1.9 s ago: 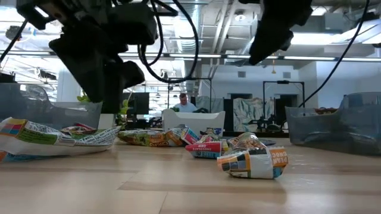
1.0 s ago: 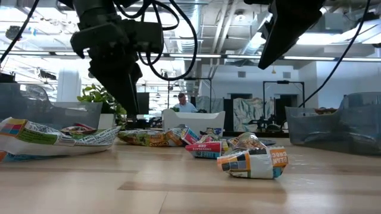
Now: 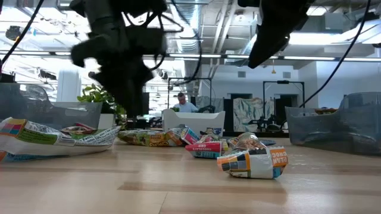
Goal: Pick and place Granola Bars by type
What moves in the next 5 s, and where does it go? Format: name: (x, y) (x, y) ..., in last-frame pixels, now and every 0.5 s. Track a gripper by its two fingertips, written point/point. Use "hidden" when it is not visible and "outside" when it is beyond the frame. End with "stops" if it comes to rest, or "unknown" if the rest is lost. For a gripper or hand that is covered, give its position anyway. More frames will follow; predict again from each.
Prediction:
pink and blue granola bar: (190, 136) (190, 136) (190, 136) (190, 136) (190, 121) (157, 71) (91, 65) (63, 79) hidden hidden hidden
robot's left gripper: (144, 116)/(137, 116) (184, 114)/(178, 117) (186, 125)/(179, 130) (182, 136)/(177, 140) (182, 122)/(181, 123) (154, 74)/(154, 75) (88, 66)/(86, 66) (48, 86)/(45, 86) (34, 91)/(25, 91) (31, 79)/(21, 77) (45, 67)/(38, 65)
robot's right gripper: (251, 62)/(250, 67) (242, 56)/(242, 62) (243, 54)/(243, 61) (242, 54)/(244, 62) (242, 54)/(244, 62) (240, 56)/(241, 63) (221, 56)/(224, 62) (214, 59)/(217, 64) (210, 81)/(217, 85) (210, 125)/(219, 128) (205, 115)/(218, 120)

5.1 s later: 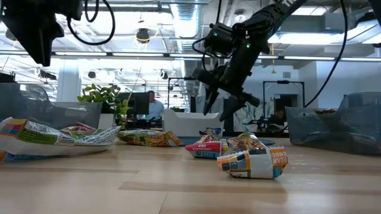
dark blue granola bar: (211, 134) (211, 134) (211, 134) (211, 134) (211, 134) (207, 133) (204, 128) (199, 109) (198, 99) (196, 90) (193, 95)
robot's left gripper: (46, 66)/(40, 64) (52, 66)/(46, 64) (54, 65)/(49, 63) (56, 65)/(51, 63) (57, 65)/(53, 62) (58, 65)/(53, 63) (58, 65)/(53, 63) (58, 65)/(53, 63) (68, 63)/(65, 60) (87, 55)/(87, 50) (92, 52)/(95, 45)
robot's right gripper: (204, 115)/(219, 120) (203, 115)/(220, 122) (205, 128)/(222, 133) (209, 130)/(225, 134) (206, 128)/(217, 132) (205, 141)/(214, 143) (202, 132)/(207, 134) (197, 105)/(201, 108) (199, 88)/(202, 90) (195, 91)/(197, 92) (196, 98)/(197, 98)

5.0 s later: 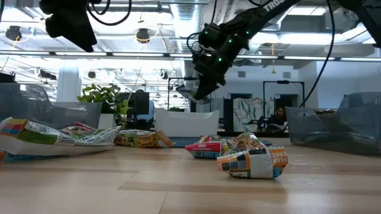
pink and green granola bar: (79, 133) (79, 133) (79, 133) (79, 133) (79, 133) (79, 133) (79, 133) (78, 133) (77, 133) (76, 132) (85, 127)
robot's left gripper: (92, 52)/(95, 45) (93, 50)/(95, 41) (114, 46)/(111, 38) (91, 86)/(73, 77) (88, 118)/(67, 112) (80, 120)/(53, 121) (89, 124)/(64, 127) (91, 118)/(64, 119) (88, 134)/(61, 135) (80, 138)/(55, 139) (67, 137)/(66, 137)
robot's right gripper: (196, 98)/(197, 98) (194, 81)/(197, 84) (209, 13)/(206, 25) outside outside outside outside/(237, 1) outside/(235, 4) (232, 0)/(231, 8) stops

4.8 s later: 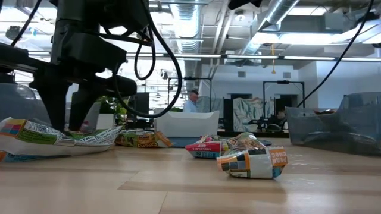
pink and green granola bar: (75, 131) (101, 121) (81, 94) (60, 67) hidden hidden hidden hidden hidden hidden hidden
orange and white granola bar: (252, 158) (252, 158) (252, 158) (252, 158) (252, 158) (252, 158) (252, 158) (252, 158) (248, 156) (228, 151) (221, 147)
pink and green granola bar: (208, 147) (208, 147) (208, 147) (208, 147) (208, 147) (208, 147) (208, 147) (208, 147) (205, 147) (193, 146) (193, 146)
white and green granola bar: (55, 141) (64, 141) stops
robot's left gripper: (69, 138)/(59, 138) (102, 120)/(102, 120) (115, 67)/(115, 67) (61, 71)/(61, 70) (60, 84)/(53, 84) (64, 84)/(54, 84) (71, 77)/(61, 77) (77, 63)/(69, 62) (77, 58)/(71, 56) (81, 56)/(75, 55) (85, 56)/(79, 55)
robot's right gripper: (231, 0)/(230, 8) outside/(230, 7) outside/(230, 7) (229, 4)/(228, 11) (227, 15)/(227, 22) (251, 40)/(246, 49) (237, 88)/(225, 94) (253, 113)/(236, 113) (256, 134)/(238, 131) (249, 140)/(238, 138) (255, 142)/(255, 141)

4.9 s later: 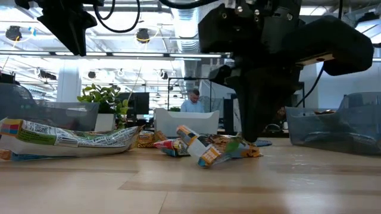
orange and white granola bar: (218, 147) (231, 146) (239, 147) (242, 147) (240, 121) (276, 70) (318, 51) hidden hidden hidden hidden
robot's left gripper: (84, 56)/(78, 55) (88, 55)/(82, 55) (88, 55)/(82, 55) (88, 55)/(82, 55) (89, 55)/(83, 54) (110, 45)/(105, 44) (122, 37)/(118, 36) (131, 29)/(128, 27) (148, 8)/(146, 5) (171, 31)/(168, 22) (210, 64)/(211, 55)
robot's right gripper: (250, 140)/(250, 140) (275, 144)/(275, 144) (271, 132)/(259, 131) (268, 156)/(250, 150) (257, 141)/(256, 141) (275, 71)/(275, 72) (329, 57)/(330, 57) (353, 85)/(354, 83) (346, 87)/(349, 83) (286, 20)/(287, 29) (317, 20)/(312, 25)

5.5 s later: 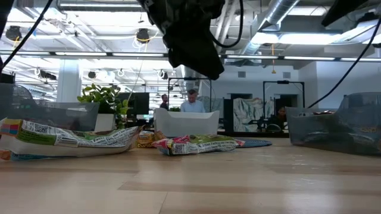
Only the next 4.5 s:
pink and green granola bar: (198, 144) (198, 144) (198, 144) (199, 144) (200, 143) (201, 143) (205, 124) (171, 80) (99, 57) hidden
robot's left gripper: (218, 77)/(222, 72) (211, 106)/(213, 103) (206, 120)/(208, 116) (194, 145)/(195, 146) (194, 143)/(195, 145) (195, 142)/(195, 143) (213, 123)/(213, 123) (160, 80)/(160, 80) (90, 58)/(90, 58) (37, 77)/(37, 77)
robot's right gripper: (329, 21)/(324, 25) (323, 15)/(319, 19) (322, 15)/(319, 19) (322, 14)/(319, 18) (321, 14)/(318, 18) (321, 14)/(318, 18) (321, 12)/(318, 17) (321, 12)/(318, 17) (320, 12)/(317, 17) (315, 9)/(313, 14)

